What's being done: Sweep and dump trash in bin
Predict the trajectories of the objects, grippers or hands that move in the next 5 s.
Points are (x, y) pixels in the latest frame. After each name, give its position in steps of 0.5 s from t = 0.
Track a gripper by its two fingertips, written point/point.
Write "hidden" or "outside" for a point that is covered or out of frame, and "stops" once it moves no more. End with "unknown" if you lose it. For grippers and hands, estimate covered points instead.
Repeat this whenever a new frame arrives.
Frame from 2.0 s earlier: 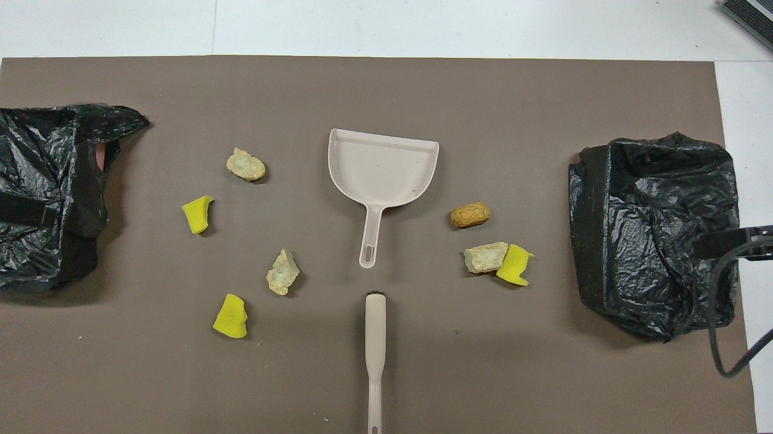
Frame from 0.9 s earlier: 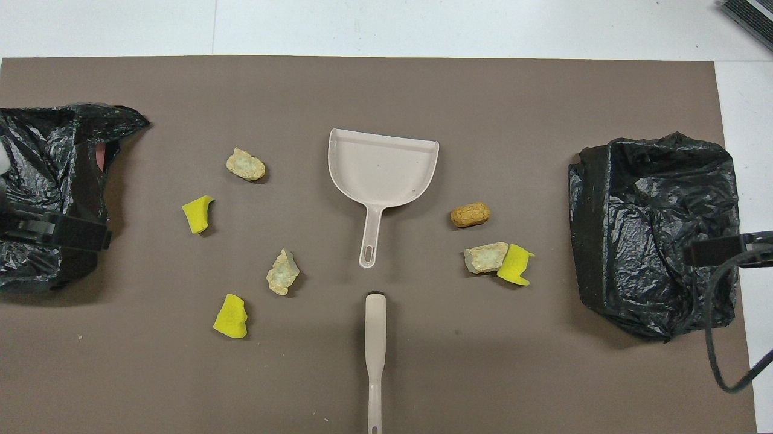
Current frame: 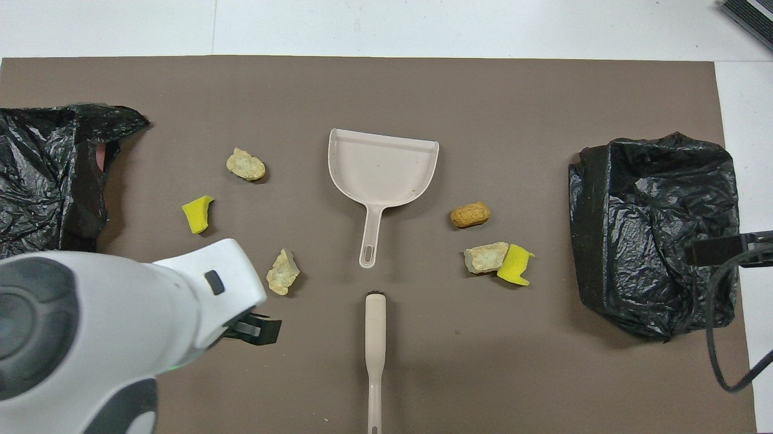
beige hand brush: (376, 364) (376, 364) (376, 364) (378, 364) (371, 357) (311, 313) (235, 247) (194, 188) (178, 160) stops
robot's left gripper: (262, 321)/(198, 304) (345, 363)/(291, 349) (389, 407)/(342, 394) (393, 417)/(362, 411) (378, 412)/(364, 410) (301, 351)/(287, 346) (216, 280)/(202, 273) (167, 221)/(154, 213) (152, 188)/(140, 180) (155, 194)/(144, 186) (162, 203)/(141, 188)
robot's right gripper: (762, 253)/(691, 256) (762, 253)/(691, 256) (760, 253)/(690, 256) (759, 254)/(688, 257) (747, 245)/(678, 249) (698, 245)/(629, 252) (515, 216)/(457, 213) (394, 221)/(347, 216) (394, 230)/(350, 226) (378, 241)/(358, 240) (375, 239)/(359, 240)

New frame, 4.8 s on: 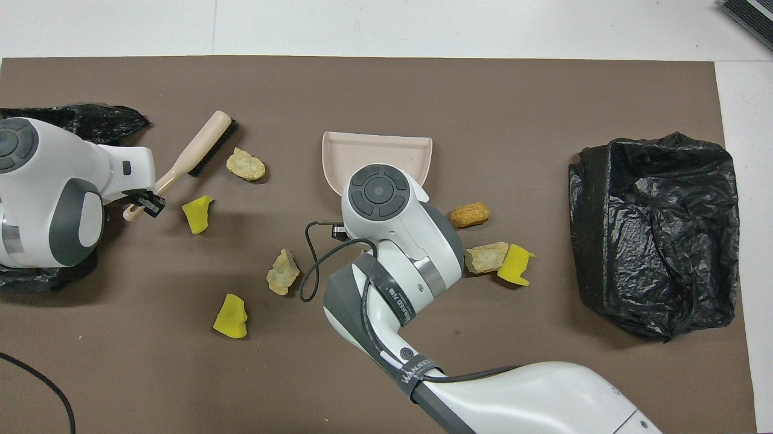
beige dustpan: (377, 188) (370, 217) (370, 250) (371, 280) (362, 289) stops
beige hand brush: (182, 163) (183, 164) (188, 167) (211, 192) (251, 245) (289, 284) (276, 279) (201, 251) (152, 241) (197, 270) (271, 312)
yellow sponge piece: (198, 213) (198, 213) (198, 213) (198, 213) (198, 213) (198, 213) (198, 213) (198, 213) (198, 213) (227, 230) (292, 263)
pale beige stone: (246, 165) (246, 165) (246, 165) (261, 188) (297, 243) (328, 279) (337, 287) (336, 286) (336, 287) (336, 287) (342, 284)
pale beige stone: (283, 272) (283, 272) (283, 272) (283, 272) (284, 280) (302, 299) (302, 299) (294, 295) (294, 297) (294, 297) (312, 299)
robot's left gripper: (158, 200)/(146, 191) (161, 201)/(145, 189) (158, 195)/(148, 187) (184, 218)/(176, 209) (213, 276)/(206, 266) (268, 330)/(258, 323) (275, 332)/(263, 325) (189, 293)/(175, 292) (146, 277)/(132, 279) (199, 307)/(186, 307) (283, 354)/(270, 355)
robot's right gripper: (376, 241)/(361, 240) (388, 252)/(372, 257) (437, 293)/(428, 307) (437, 303)/(432, 319) stops

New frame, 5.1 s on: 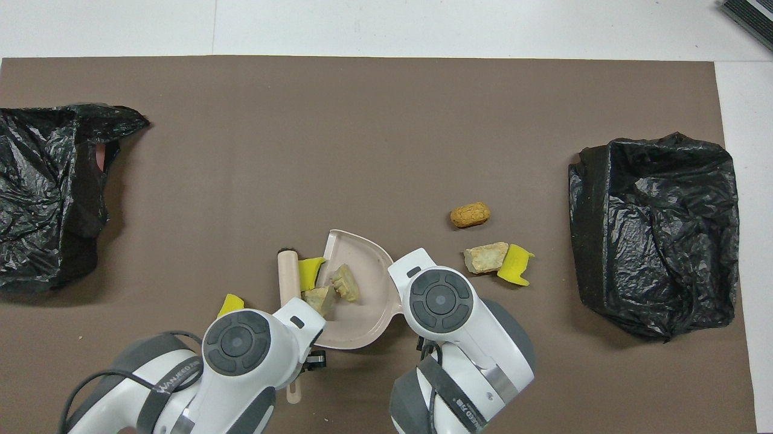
beige dustpan: (362, 291) (362, 291) (362, 291) (362, 291) (362, 291) (362, 291) (362, 291) (364, 288) (380, 270) (449, 238) (609, 239)
beige hand brush: (291, 323) (266, 327) (235, 338) (210, 355) (254, 329) (306, 326) (310, 324) (293, 332) (282, 352) (294, 363) (319, 385)
yellow sponge piece: (310, 272) (327, 271) (339, 270) (339, 270) (339, 270) (339, 270) (339, 270) (341, 267) (356, 248) (421, 212) (572, 214)
yellow sponge piece: (231, 316) hidden hidden (239, 313) (280, 305) (332, 310) (333, 306) (329, 296) (339, 277) (400, 244) (549, 248)
pale beige stone: (344, 283) (357, 283) (366, 282) (366, 282) (368, 282) (373, 281) (373, 281) (374, 278) (388, 260) (457, 229) (610, 232)
pale beige stone: (319, 300) (333, 303) (344, 305) (344, 305) (349, 306) (366, 310) (366, 310) (366, 307) (379, 289) (445, 259) (599, 264)
robot's left gripper: (302, 364)/(289, 366) (321, 359)/(307, 361) (250, 370)/(236, 376) (227, 394)/(213, 401) (266, 367)/(253, 370) (321, 375)/(307, 375) (309, 368)/(295, 368) (298, 379)/(283, 378) (284, 400)/(269, 401) (303, 418)/(288, 419) outside
robot's right gripper: (432, 306)/(428, 321) (432, 306)/(428, 321) (432, 306)/(428, 321) (432, 306)/(428, 321) (432, 306)/(428, 321) (432, 306)/(428, 321) (432, 306)/(428, 321) (432, 306)/(428, 321) (444, 285)/(440, 300) (519, 259)/(513, 276) (691, 258)/(686, 276)

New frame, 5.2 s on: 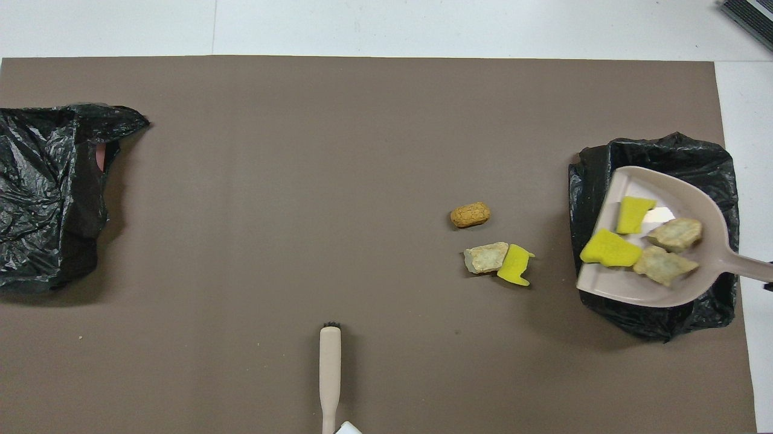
beige dustpan: (676, 240) (742, 255) (732, 263) (767, 274) (677, 252) (555, 222) (439, 208) (346, 191) (330, 196) stops
yellow sponge piece: (635, 215) (682, 231) (640, 213) (638, 218) hidden (638, 218) stops
yellow sponge piece: (611, 250) (646, 271) (639, 284) (644, 286) hidden hidden (644, 286) stops
pale beige stone: (675, 234) (707, 241) (655, 251) (655, 252) hidden (655, 252) stops
pale beige stone: (664, 266) (701, 278) (665, 278) (668, 277) hidden hidden (668, 277) stops
robot's left gripper: outside outside (354, 399)/(317, 397) (293, 314)/(239, 305) (157, 243)/(90, 229) (104, 211)/(31, 199) (95, 202)/(22, 190) (81, 203)/(6, 193) (77, 202)/(2, 193) (113, 195)/(41, 186) (274, 203)/(219, 199)
robot's right gripper: (772, 268)/(768, 287) outside outside outside outside (636, 294)/(617, 307) (459, 276)/(441, 279) (350, 248)/(334, 248) (339, 243)/(314, 243) (365, 276)/(312, 282) (364, 398)/(311, 413)

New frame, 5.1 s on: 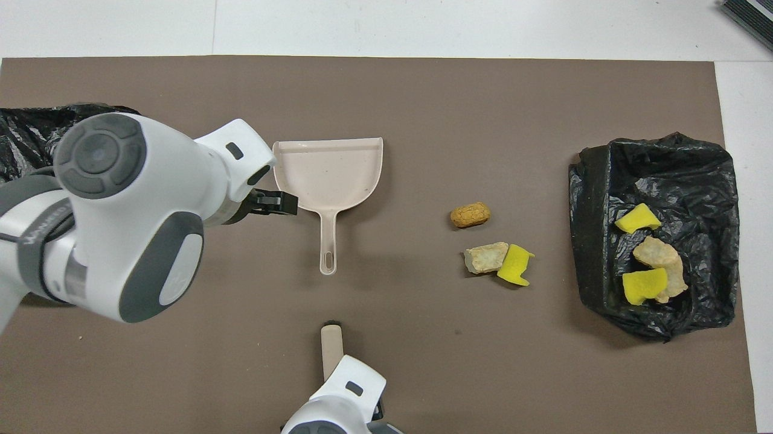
beige dustpan: (329, 197) (329, 197) (329, 197) (330, 193) (329, 187) (330, 194) (336, 212) (336, 222) (334, 228) (350, 242) (358, 247)
beige hand brush: (333, 393) (333, 393) (333, 393) (330, 393) (327, 392) (333, 386) (341, 377) (341, 377) (343, 373) (436, 347) (534, 290)
robot's left gripper: (284, 206)/(230, 202) (336, 227)/(289, 225) (342, 241)/(302, 240) (330, 241)/(316, 241) (306, 237)/(292, 231) (278, 238)/(269, 225) (273, 240)/(268, 225) (271, 241)/(269, 226) (272, 243)/(270, 228) (289, 251)/(288, 236) (297, 258)/(295, 243)
robot's right gripper: (361, 405)/(309, 420) (363, 421)/outside (366, 427)/outside (344, 433)/outside (339, 429)/(334, 431) (342, 423)/(336, 425) (360, 407)/(332, 419) (358, 410)/(335, 420) (357, 411)/(344, 416) (452, 391)/(436, 394) (553, 318)/(538, 319)

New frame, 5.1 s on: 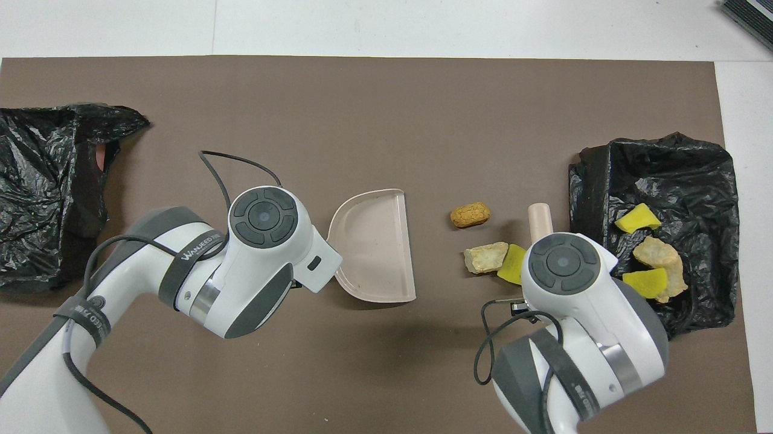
beige dustpan: (359, 247) (359, 250) (359, 250) (356, 250) (354, 250) (353, 248) (351, 246) (350, 246) (342, 246) (292, 239) (243, 229)
beige hand brush: (547, 282) (527, 287) (443, 295) (401, 297) (456, 255) (481, 233) (475, 230) (411, 261) (392, 265) (389, 294) (386, 325)
yellow sponge piece: (515, 265) (510, 266) (429, 275) (380, 273) (395, 272) (401, 269) (400, 267) (390, 268) (374, 272) (327, 265) (279, 254)
pale beige stone: (486, 257) (481, 259) (397, 278) (357, 268) (360, 268) (361, 266) (360, 264) (358, 264) (344, 264) (293, 256) (242, 246)
orange-brown nugget: (470, 215) (470, 215) (460, 192) (457, 183) (458, 180) (452, 183) (435, 191) (382, 214) (357, 221) (312, 212) (266, 200)
robot's left gripper: (296, 259)/(295, 244) (295, 264)/(294, 249) (295, 265)/(294, 250) (293, 266)/(291, 251) (291, 266)/(289, 251) (290, 266)/(287, 252) (290, 267)/(287, 252) (290, 267)/(286, 252) (279, 257)/(278, 243) (245, 243)/(246, 228) (142, 222)/(144, 205)
robot's right gripper: (557, 314)/(543, 315) (543, 317)/(530, 319) (459, 326)/(447, 329) (399, 335)/(386, 337) (470, 290)/(457, 294) (533, 229)/(522, 236) (495, 257)/(484, 262) (418, 298)/(406, 302) (403, 305)/(391, 307) (410, 314)/(397, 315) (391, 385)/(377, 386)

